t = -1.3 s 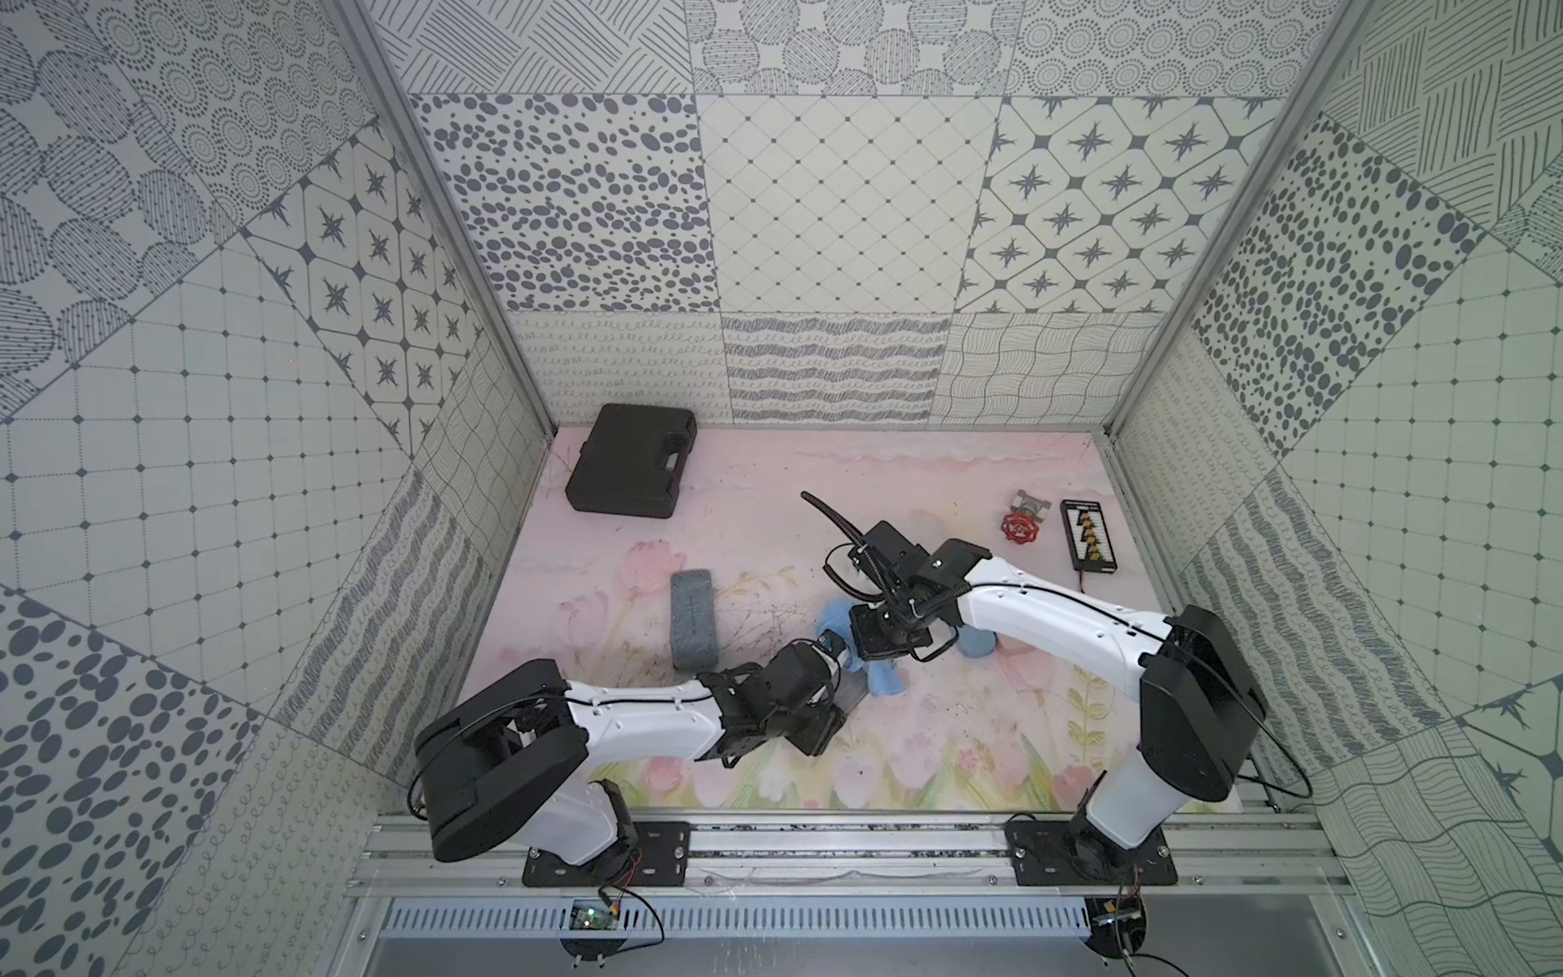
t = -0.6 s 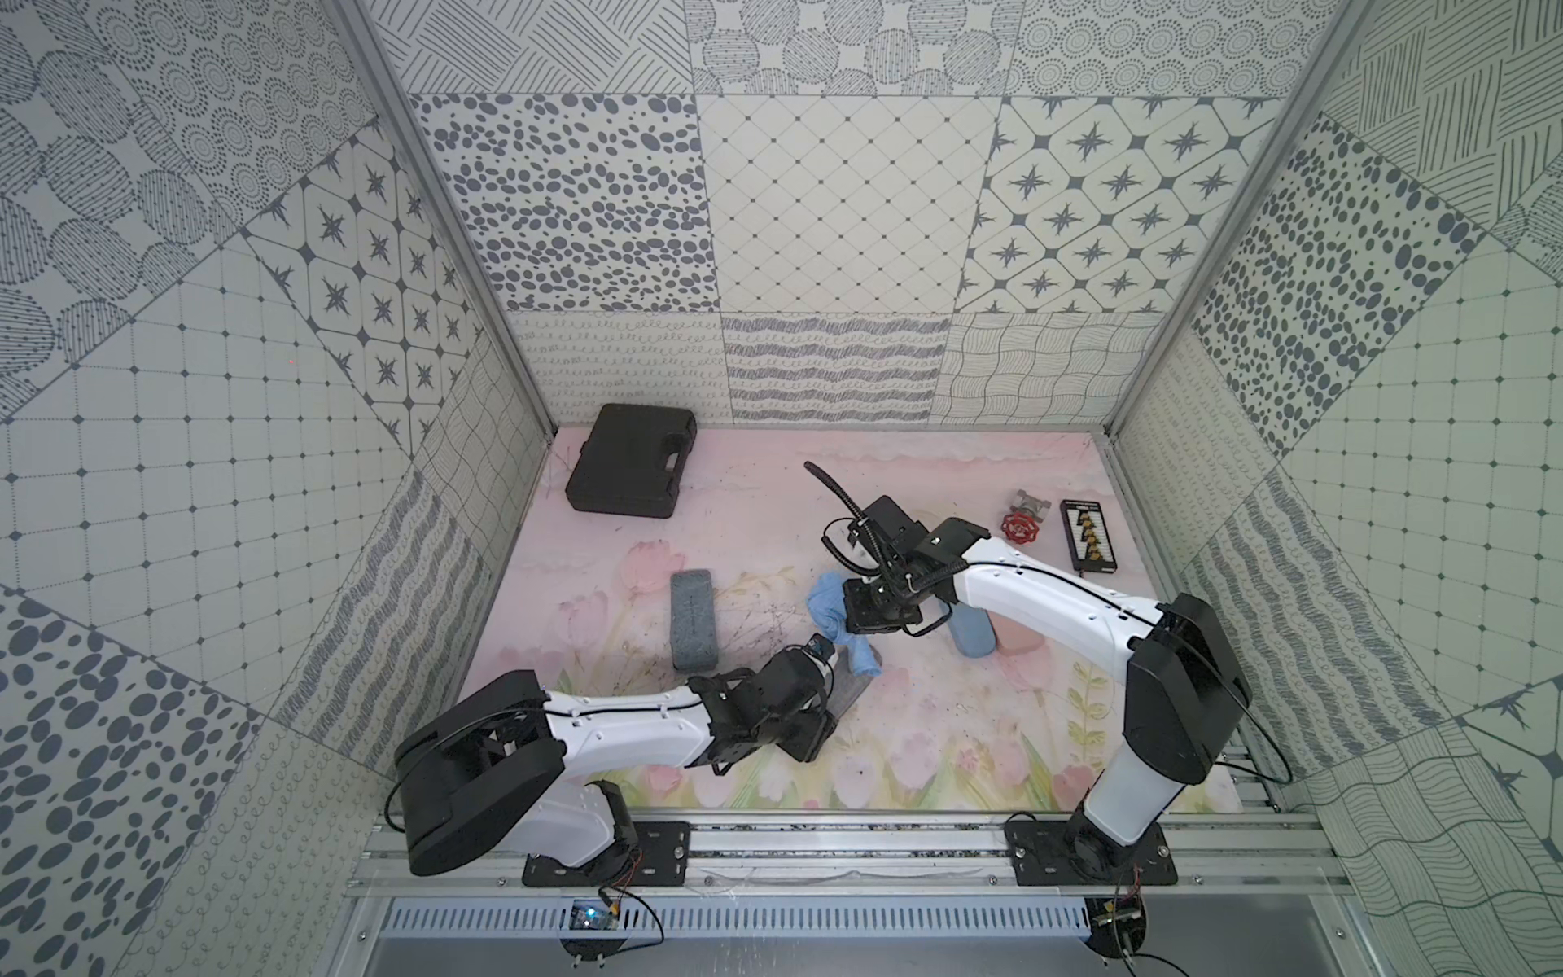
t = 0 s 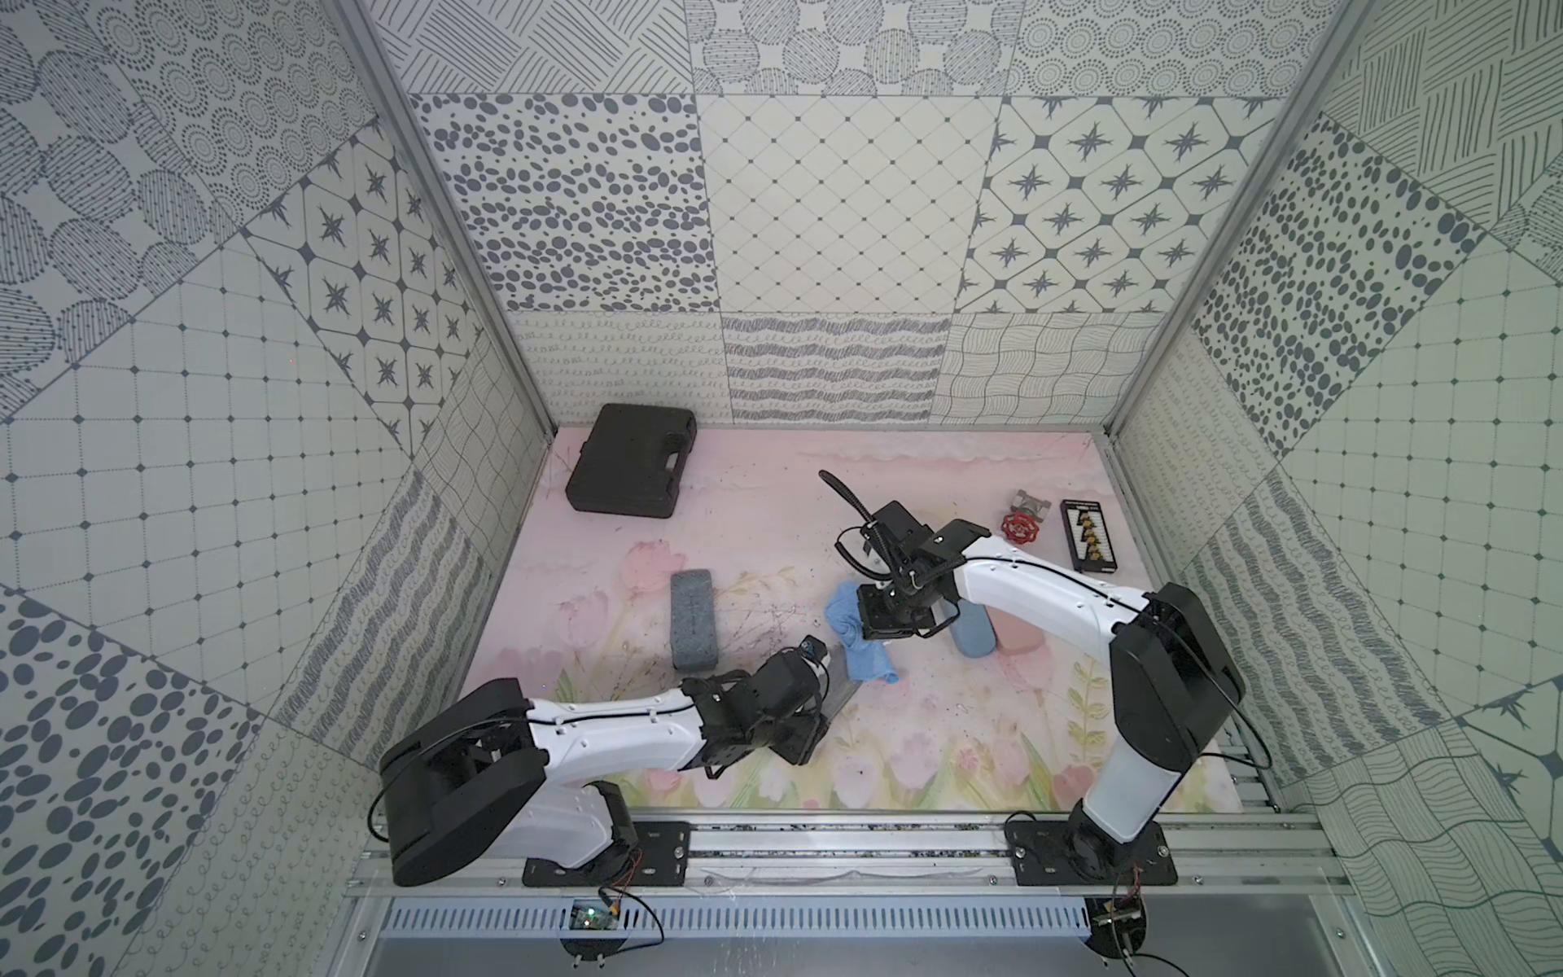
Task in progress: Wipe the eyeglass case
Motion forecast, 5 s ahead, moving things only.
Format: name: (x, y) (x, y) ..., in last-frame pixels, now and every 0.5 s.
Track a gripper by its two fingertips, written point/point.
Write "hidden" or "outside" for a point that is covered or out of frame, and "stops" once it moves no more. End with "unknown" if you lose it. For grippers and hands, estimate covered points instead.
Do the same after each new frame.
blue cloth: (857, 635) (853, 635) (849, 635) (845, 635) (868, 638) (837, 665) (849, 633) (875, 613) (867, 614) (860, 616) (880, 651)
robot's right gripper: (865, 636)/(870, 636) (893, 634)/(899, 633) (834, 677)/(840, 678) (854, 642)/(860, 642) (889, 626)/(894, 626) (853, 660)/(857, 662) (835, 664)/(840, 665) (863, 610)/(868, 609) (789, 672)/(794, 672) (871, 635)/(876, 636) (897, 663)/(902, 663)

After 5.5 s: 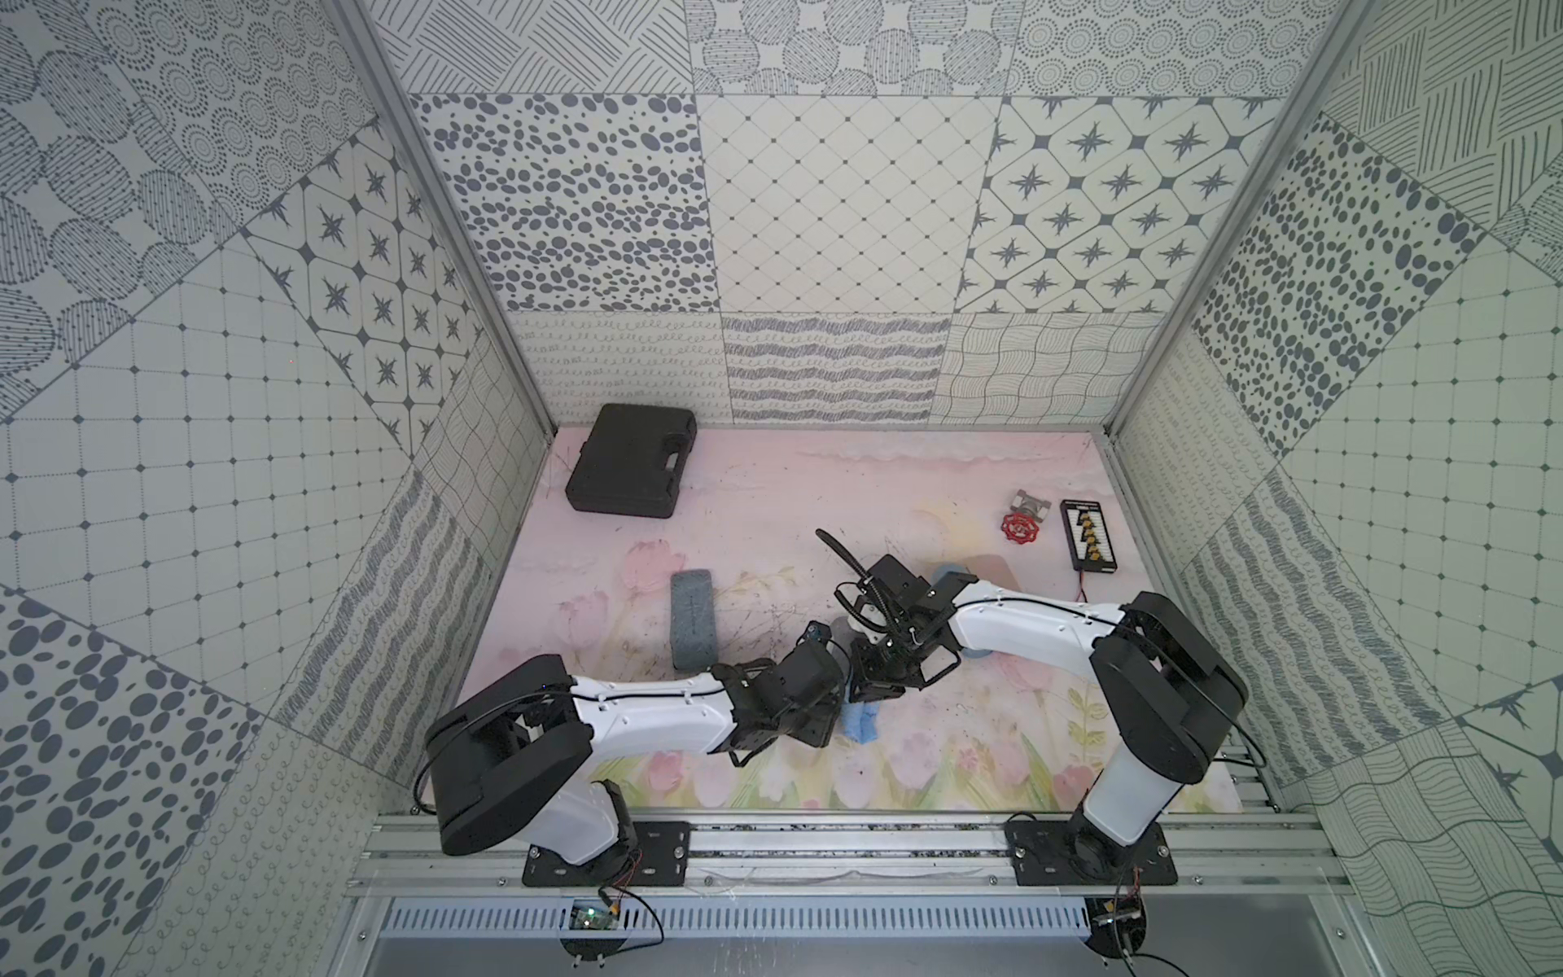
blue cloth: (860, 694) (869, 628) (888, 626) (865, 657) (910, 623) (890, 656) (873, 684) (875, 644) (882, 624) (863, 646) (845, 576)
robot's left gripper: (801, 699)/(836, 714) (807, 698)/(841, 714) (809, 705)/(842, 722) (808, 709)/(842, 726) (819, 713)/(850, 721) (834, 710)/(856, 704) (836, 708)/(857, 699) (817, 709)/(844, 702) (812, 710)/(845, 711) stops
robot's right gripper: (847, 700)/(852, 701) (868, 631)/(872, 633) (887, 637)/(893, 637) (856, 665)/(861, 666) (921, 624)/(926, 624) (873, 661)/(878, 662) (860, 690)/(865, 692) (867, 598)/(871, 600) (883, 640)/(888, 640) (859, 660)/(864, 661) (849, 584)/(854, 583)

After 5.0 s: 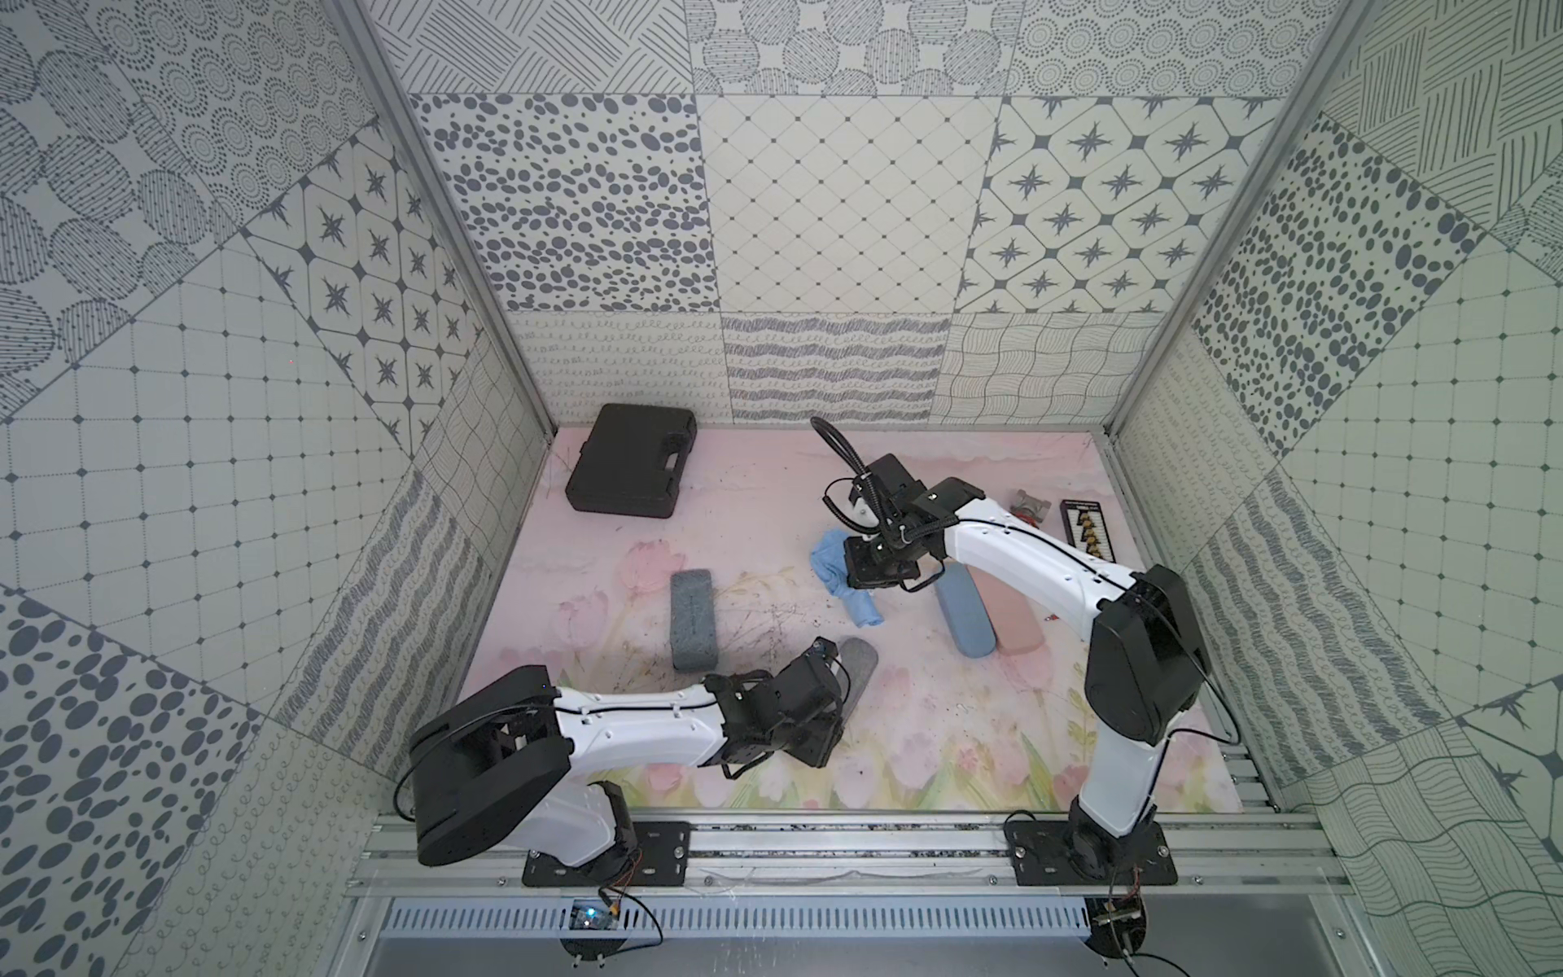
blue cloth: (845, 576) (883, 589) (912, 567) (939, 583) (941, 579) (942, 573) (940, 564) (906, 599) (851, 664) (851, 673) (859, 660)
grey rounded eyeglass case: (845, 681) (849, 680) (854, 668) (857, 652) (873, 642) (892, 635) (896, 635) (896, 636) (899, 634) (909, 624) (919, 617)
robot's left gripper: (804, 715)/(838, 733) (803, 714)/(837, 735) (816, 696)/(852, 712) (829, 686)/(866, 688) (853, 676)/(889, 673) (876, 666)/(916, 662) (867, 656)/(921, 652) (831, 640)/(889, 639) (719, 633)/(782, 626) (664, 655)/(722, 637) (654, 653)/(711, 633)
robot's right gripper: (849, 584)/(854, 583) (865, 629)/(870, 630) (921, 569)/(927, 570) (946, 587)/(952, 589) (950, 587)/(955, 588) (948, 579)/(953, 581) (946, 571)/(951, 572) (917, 591)/(922, 592) (836, 676)/(841, 675) (880, 671)/(885, 671) (861, 668)/(866, 668)

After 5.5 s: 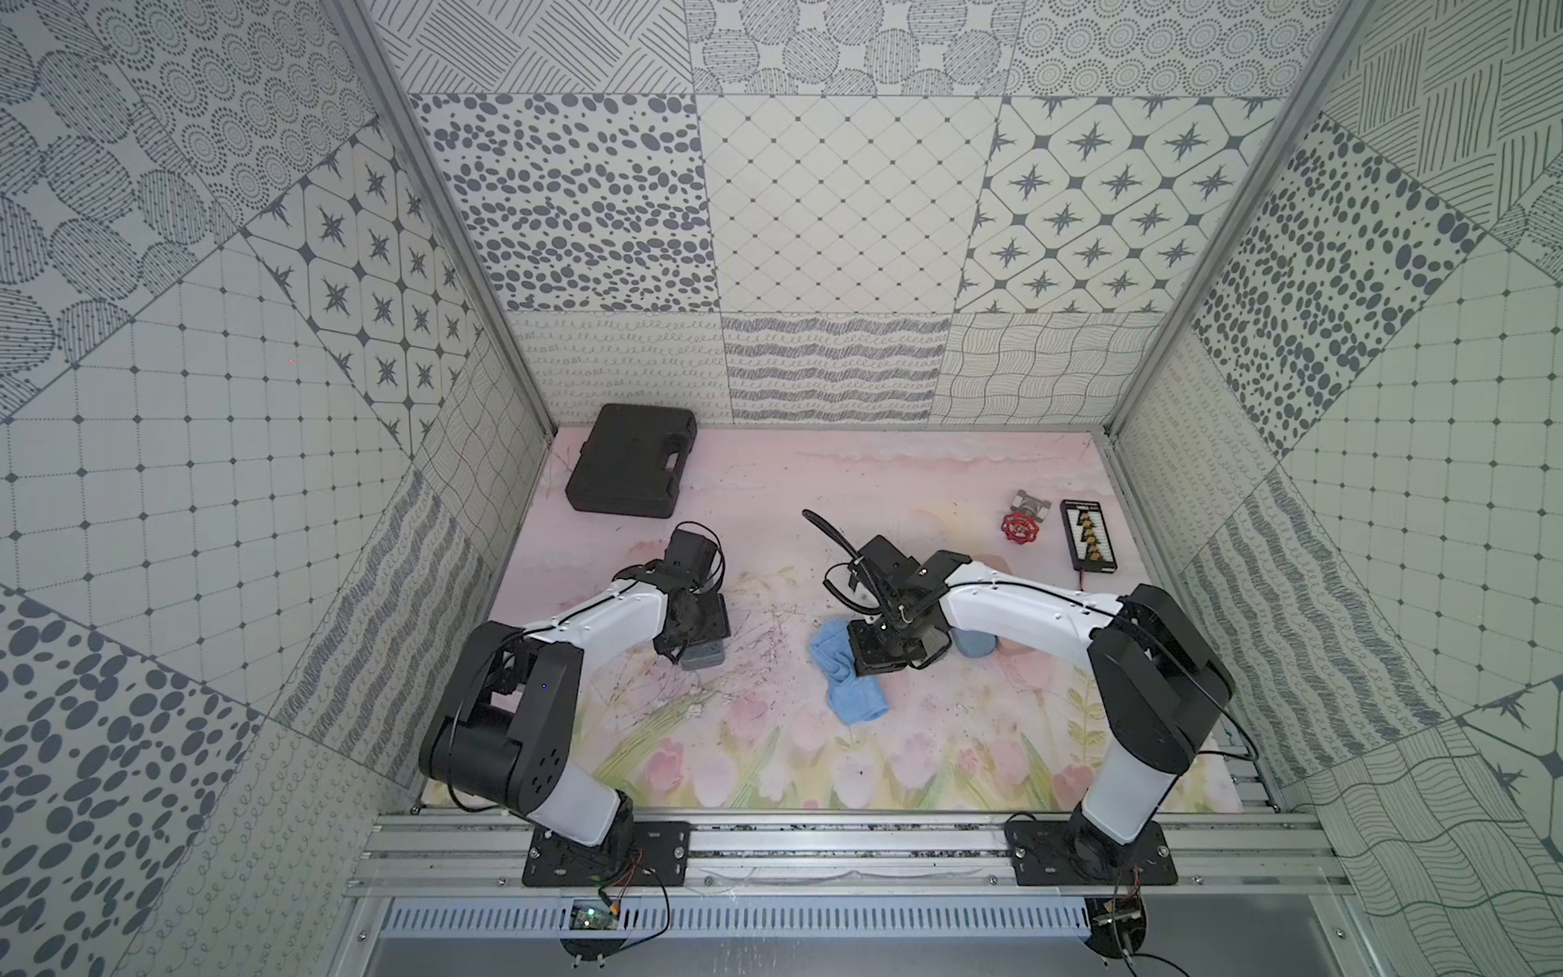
blue cloth: (847, 669) (855, 662) (864, 652) (869, 652) (873, 647) (887, 628) (861, 661) (831, 694) (822, 689) (840, 633) (833, 668)
blue-grey rectangular eyeglass case: (699, 620) (740, 618) (791, 681) (814, 701) stops
robot's left gripper: (681, 637)/(719, 627) (723, 634)/(761, 631) (769, 687)/(808, 699) (791, 700)/(831, 722) (772, 710)/(821, 733) (766, 731)/(817, 755) (774, 724)/(815, 748) stops
robot's right gripper: (856, 672)/(861, 671) (864, 664)/(869, 663) (874, 655)/(880, 654) (878, 655)/(884, 655) (884, 653)/(889, 653) (897, 630)/(903, 630) (839, 680)/(844, 679) (882, 651)/(887, 650) (820, 698)/(825, 698) (845, 632)/(851, 631) (852, 660)/(858, 660)

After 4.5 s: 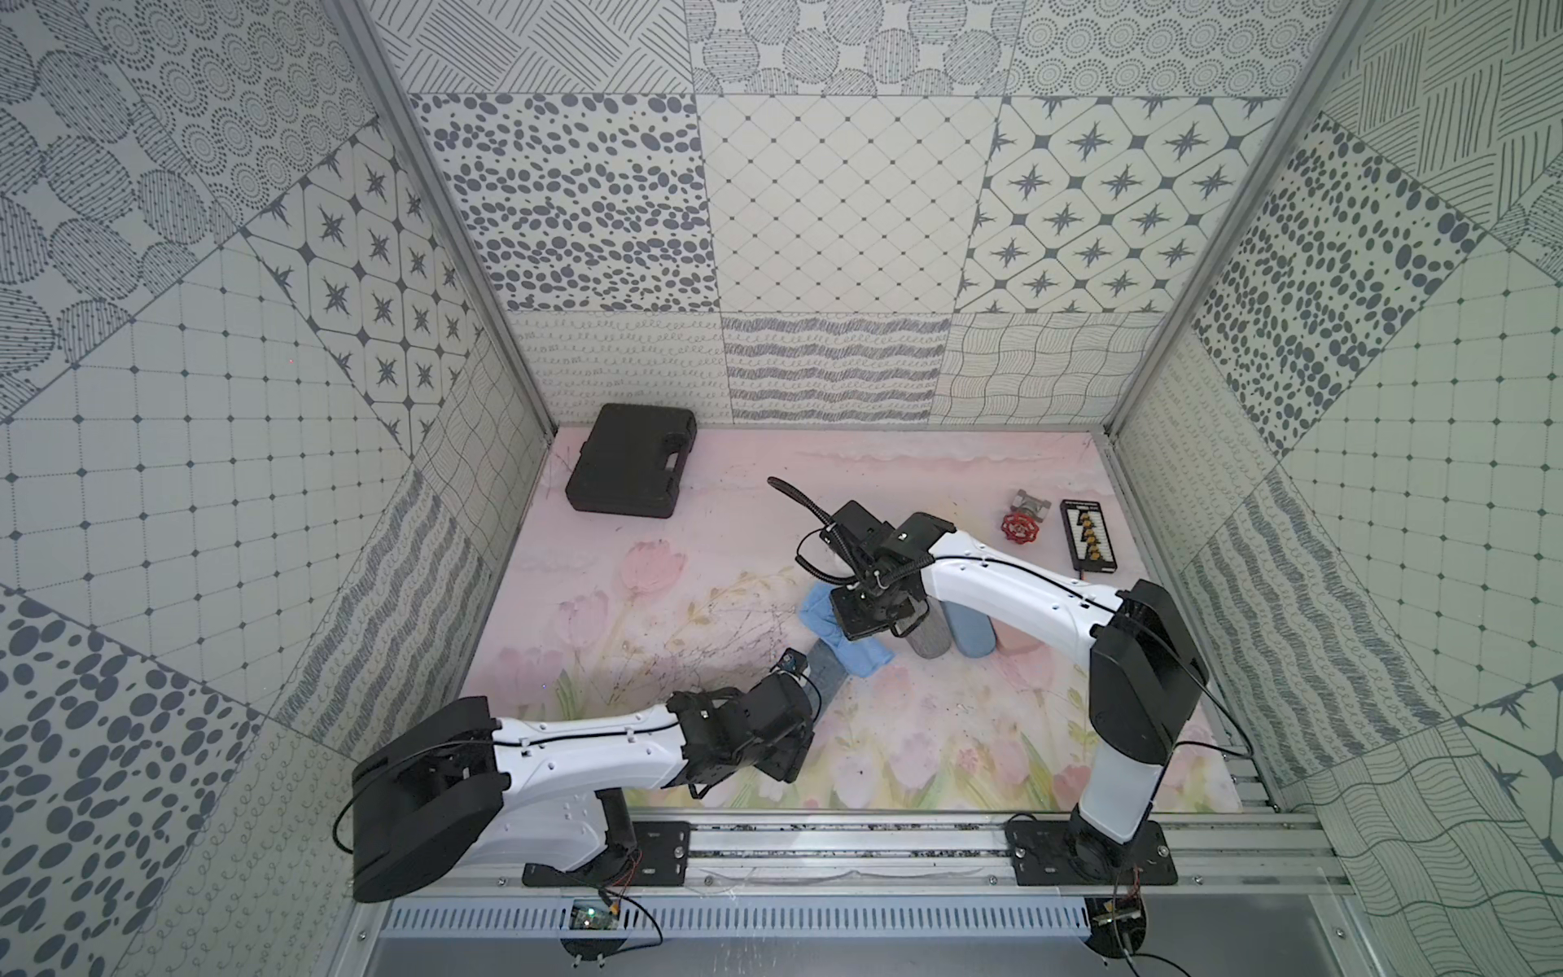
blue cloth: (840, 630) (835, 669) (803, 656) (858, 632) (844, 653) (834, 637) (825, 618) (836, 608) (855, 600) (859, 607) (858, 618)
robot's right gripper: (851, 629)/(856, 628) (845, 669)/(850, 669) (814, 653)/(819, 652) (870, 626)/(875, 624) (842, 668)/(847, 668) (797, 619)/(802, 616) (819, 650)/(824, 649) (790, 643)/(794, 641) (872, 607)/(877, 605) (851, 624)/(855, 620) (875, 635)/(879, 632)

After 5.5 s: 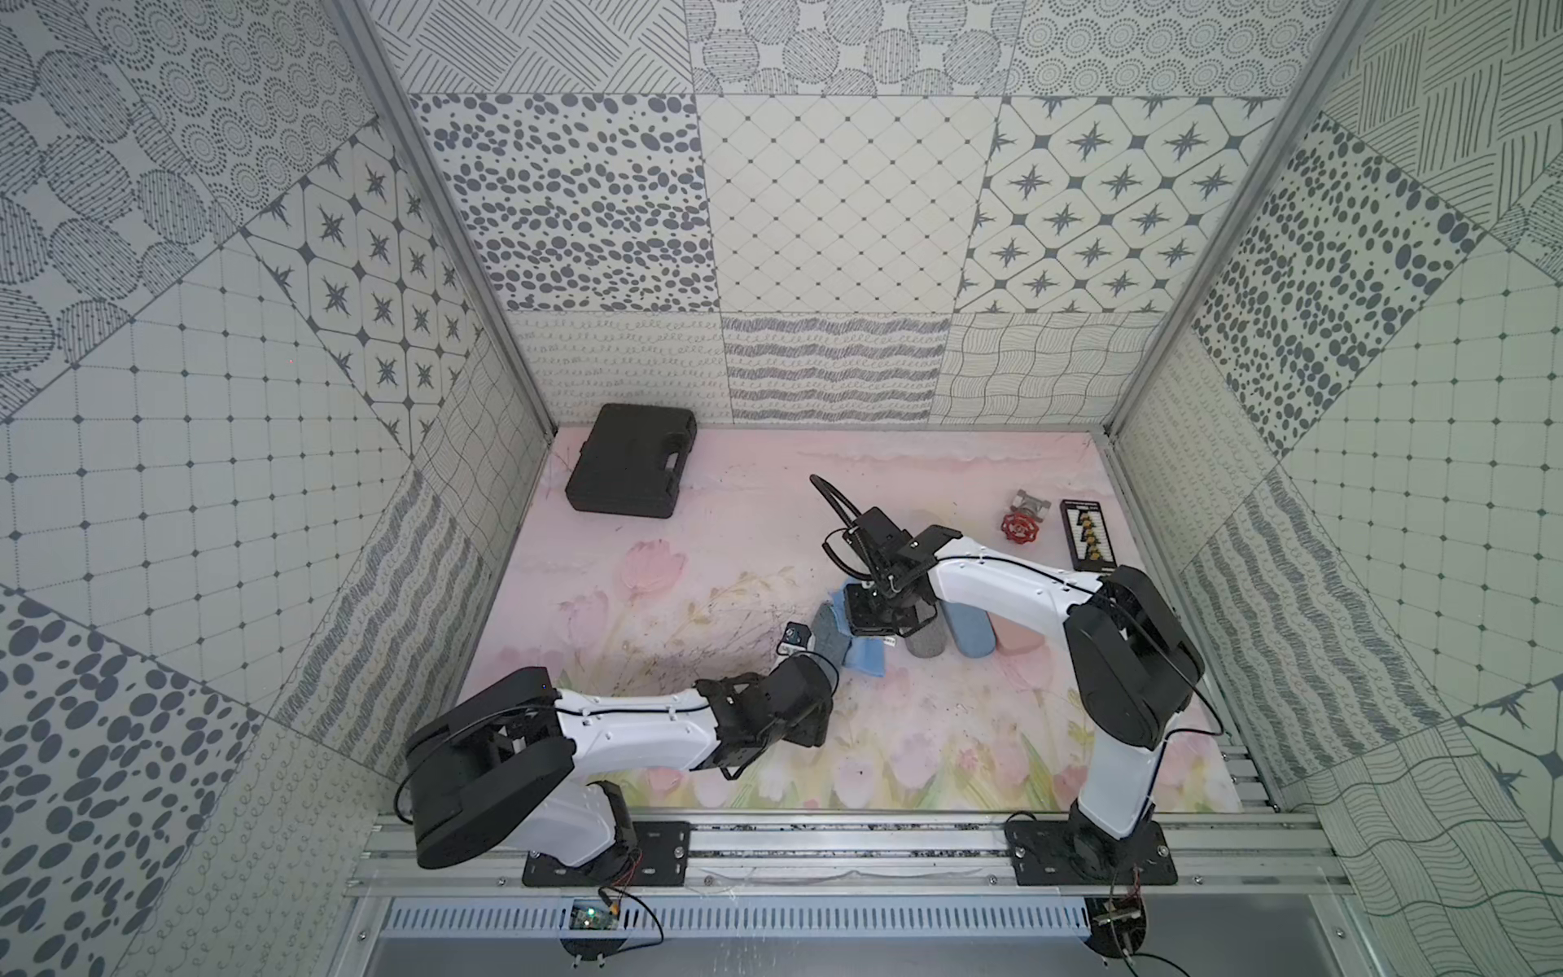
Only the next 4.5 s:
blue cloth: (857, 630) (831, 619) (839, 605) (870, 614) (847, 633) (804, 603) (860, 652) (858, 701) (843, 650) (845, 601)
blue-grey rectangular eyeglass case: (823, 655) (825, 658) (827, 658) (828, 658) (816, 659) (794, 659) (799, 667) (790, 664) (789, 654) (801, 652)
robot's left gripper: (785, 697)/(828, 709) (783, 690)/(826, 701) (793, 695)/(835, 707) (792, 701)/(835, 711) (790, 716)/(834, 720) (801, 727)/(849, 733) (758, 657)/(809, 659) (750, 620)/(796, 618) (735, 643)/(778, 639) (756, 704)/(797, 698)
robot's right gripper: (851, 634)/(857, 634) (805, 656)/(810, 657) (827, 643)/(832, 642) (882, 609)/(888, 608) (849, 642)/(855, 641) (810, 609)/(815, 608) (867, 653)/(872, 654) (851, 711)/(856, 713) (836, 638)/(840, 642) (857, 603)/(862, 604)

